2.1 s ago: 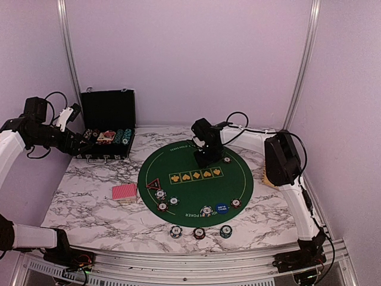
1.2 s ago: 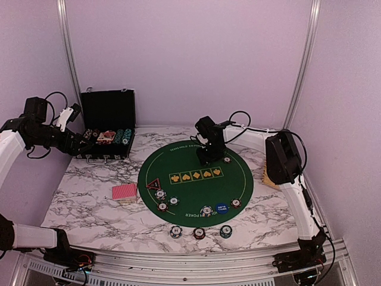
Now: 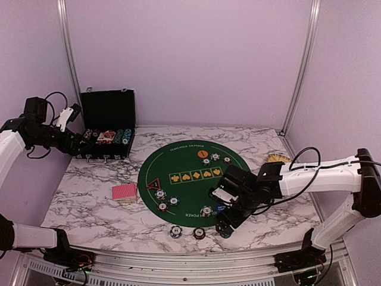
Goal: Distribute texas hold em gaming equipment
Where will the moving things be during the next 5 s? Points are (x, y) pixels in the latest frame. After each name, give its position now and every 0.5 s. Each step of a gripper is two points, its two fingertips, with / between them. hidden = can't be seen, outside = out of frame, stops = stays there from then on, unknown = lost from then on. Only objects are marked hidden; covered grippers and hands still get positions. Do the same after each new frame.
green poker chips: (226, 230) hidden hidden hidden hidden hidden hidden hidden hidden (243, 194) (243, 194)
robot's left gripper: (77, 138)/(91, 145) (77, 138)/(91, 145) (77, 138)/(91, 145) (77, 137)/(91, 145) (77, 137)/(91, 145) (77, 137)/(91, 145) (77, 137)/(91, 145) (76, 137)/(91, 144) (76, 137)/(91, 144) (77, 139)/(92, 147) (100, 165)/(110, 180)
robot's right gripper: (217, 231)/(234, 216) (216, 238)/(229, 226) (218, 237)/(229, 227) (222, 236)/(229, 229) (222, 232)/(228, 225) (220, 210)/(228, 204) (218, 200)/(225, 195) (234, 195)/(242, 191) (241, 194)/(249, 191) (238, 194)/(251, 190) (225, 176)/(245, 171)

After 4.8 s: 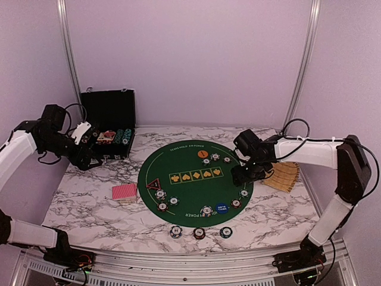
robot's left gripper: (89, 152)/(101, 163) (107, 175)/(114, 192) (110, 187)/(112, 206) (112, 187)/(113, 206) (113, 186)/(113, 205) (114, 185)/(114, 205) (114, 184)/(115, 204) stops
robot's right gripper: (234, 182)/(250, 178) (202, 172)/(223, 167) (188, 172)/(208, 169) (184, 170)/(204, 167) (184, 170)/(204, 167) (183, 170)/(204, 168) stops

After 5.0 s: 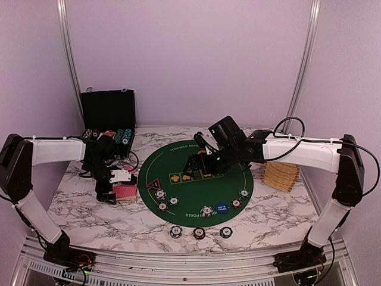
red-backed card deck: (124, 192) (124, 192) (124, 192) (124, 192) (124, 192) (125, 192) (126, 191) (126, 188) (133, 179) (136, 177) (138, 177)
red-backed playing card: (124, 191) (124, 191) (124, 191) (124, 191) (124, 191) (125, 191) (126, 190) (126, 187) (133, 178) (136, 176) (138, 176)
robot's left gripper: (116, 183)/(115, 203) (117, 184)/(116, 204) (118, 184)/(117, 204) (119, 184)/(118, 204) (119, 187)/(117, 203) (119, 188)/(117, 201) (119, 186)/(118, 200) (120, 184)/(120, 198) (128, 176)/(127, 191) (132, 172)/(131, 187) (132, 173)/(132, 188)
robot's right gripper: (183, 173)/(204, 170) (183, 173)/(203, 170) (184, 174)/(204, 171) (184, 175)/(203, 172) (184, 176)/(203, 173) (183, 176)/(203, 174) (180, 175)/(198, 174) (174, 176)/(190, 177) (159, 174)/(172, 181) (150, 171)/(159, 180) (144, 168)/(150, 177)

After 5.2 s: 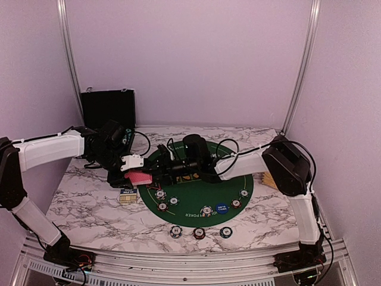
robot's left gripper: (132, 173)/(132, 188) (133, 172)/(133, 187) (137, 168)/(137, 191) (141, 167)/(141, 188) (144, 166)/(142, 186) (142, 167)/(141, 183) (142, 169)/(141, 184) (142, 166)/(140, 188) (142, 167)/(139, 188) (141, 171)/(139, 187) (141, 172)/(139, 187)
robot's right gripper: (143, 171)/(148, 179) (141, 175)/(143, 177) (141, 175)/(142, 177) (141, 176)/(142, 178) (141, 175)/(141, 177) (140, 174)/(141, 176) (139, 173)/(141, 179) (139, 175)/(140, 177) (140, 177)/(141, 179) (140, 176)/(141, 179) (140, 177)/(143, 184)

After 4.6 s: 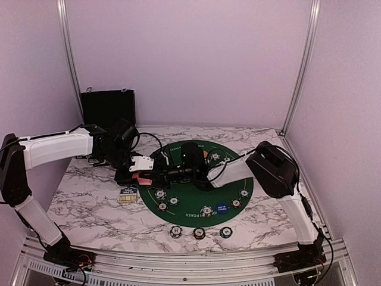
robot's right gripper: (140, 177)/(141, 180) (139, 177)/(143, 185) (137, 173)/(142, 183) (140, 176)/(145, 184) (145, 175)/(149, 182) (139, 175)/(145, 185) (144, 175)/(148, 182) (149, 175)/(152, 179) (148, 175)/(151, 180) (149, 173)/(150, 174) (150, 174)/(150, 174)

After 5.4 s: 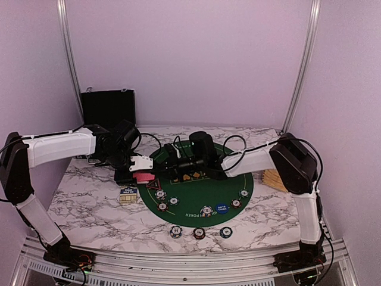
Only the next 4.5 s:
red-backed playing card: (145, 175) (151, 171) (157, 167) (161, 163) (156, 167) (156, 171) stops
robot's right gripper: (152, 173)/(152, 173) (170, 169)/(170, 169) (173, 159)/(173, 159) (166, 164)/(166, 164) (163, 169)/(163, 169) (162, 169)/(166, 172) (161, 164)/(172, 170) (164, 166)/(176, 175) (148, 169)/(157, 180) (143, 169)/(151, 181)

